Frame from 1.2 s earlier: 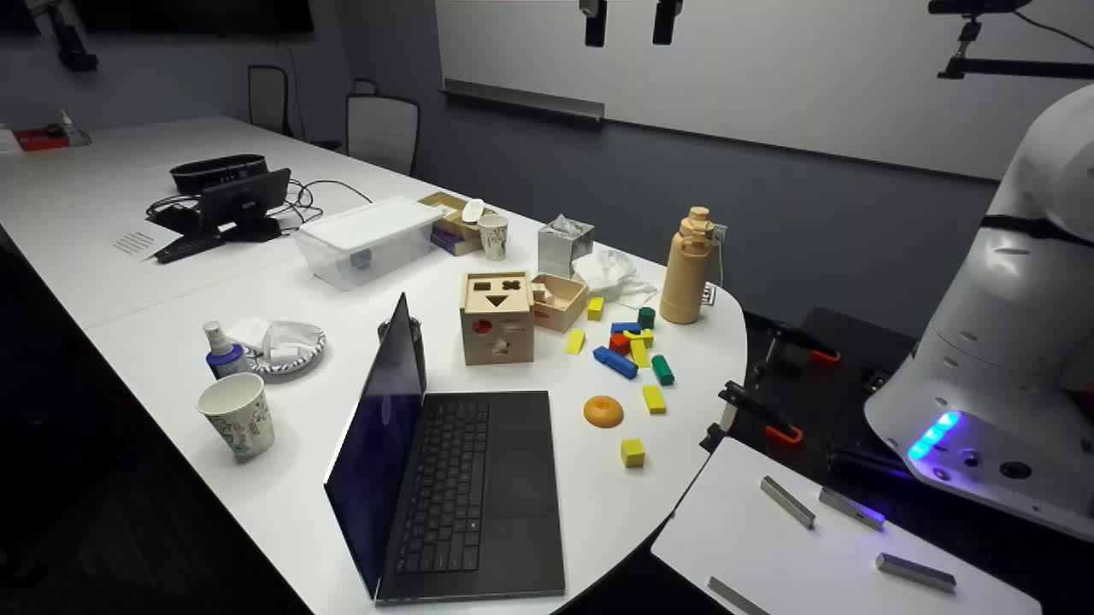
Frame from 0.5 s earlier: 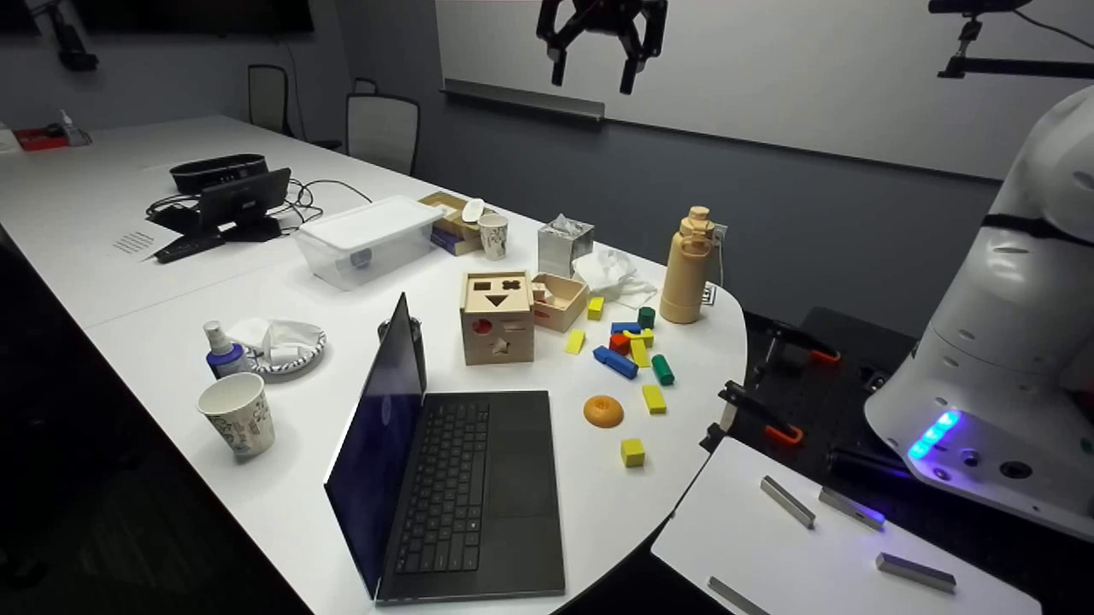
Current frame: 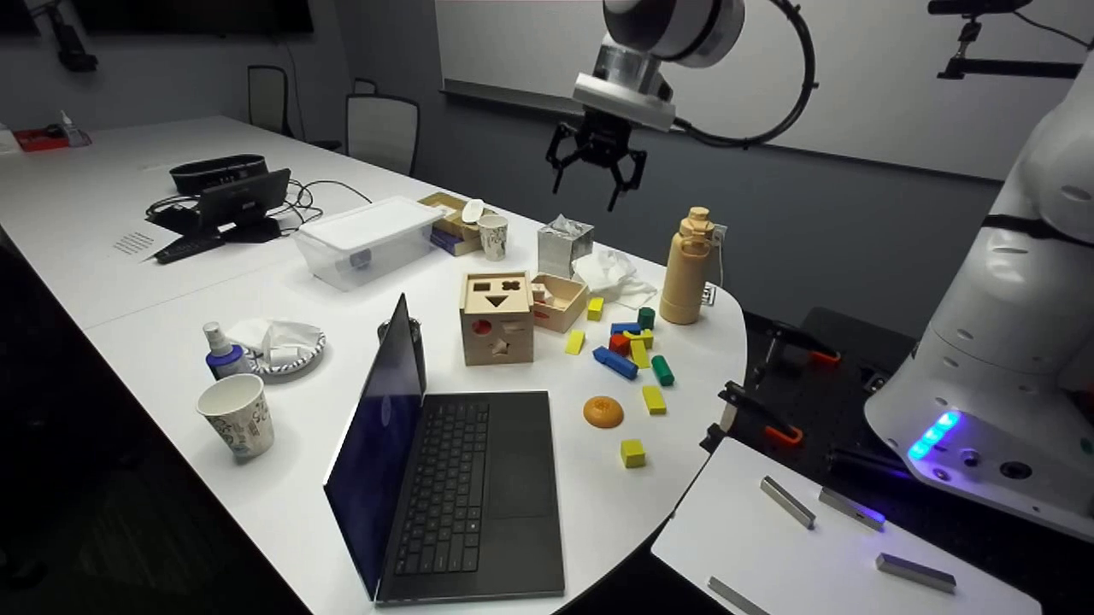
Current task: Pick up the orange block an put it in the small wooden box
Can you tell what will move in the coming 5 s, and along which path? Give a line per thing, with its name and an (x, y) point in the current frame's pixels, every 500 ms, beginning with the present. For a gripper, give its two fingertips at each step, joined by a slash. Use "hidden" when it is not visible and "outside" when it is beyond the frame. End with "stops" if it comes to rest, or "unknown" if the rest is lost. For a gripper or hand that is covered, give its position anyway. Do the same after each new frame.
orange block: (619, 343) (619, 343) (619, 343) (619, 343) (620, 343) (617, 333) (614, 322) (609, 309) (589, 279) (569, 249) (557, 243)
gripper: (606, 208)/(557, 191) (595, 276)/(557, 251) (591, 306)/(560, 280) (613, 339)/(583, 316) (628, 351)/(598, 330) (635, 355)/(612, 340) (629, 352)/(617, 345) (612, 309)/(601, 301) (591, 250)/(580, 240) (565, 228)/(556, 217) (562, 247)/(554, 236)

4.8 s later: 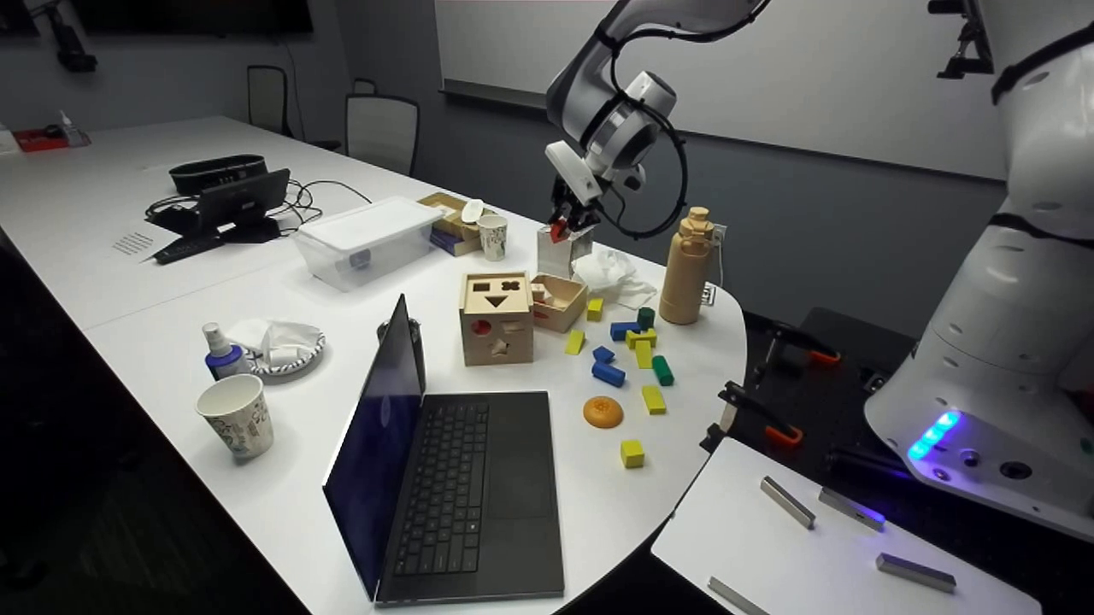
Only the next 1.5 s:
orange block: (557, 231) (557, 258) (556, 279) (559, 306)
gripper: (562, 236)/(555, 225) (560, 263)/(553, 252) (560, 277)/(553, 266) (566, 279)/(549, 253)

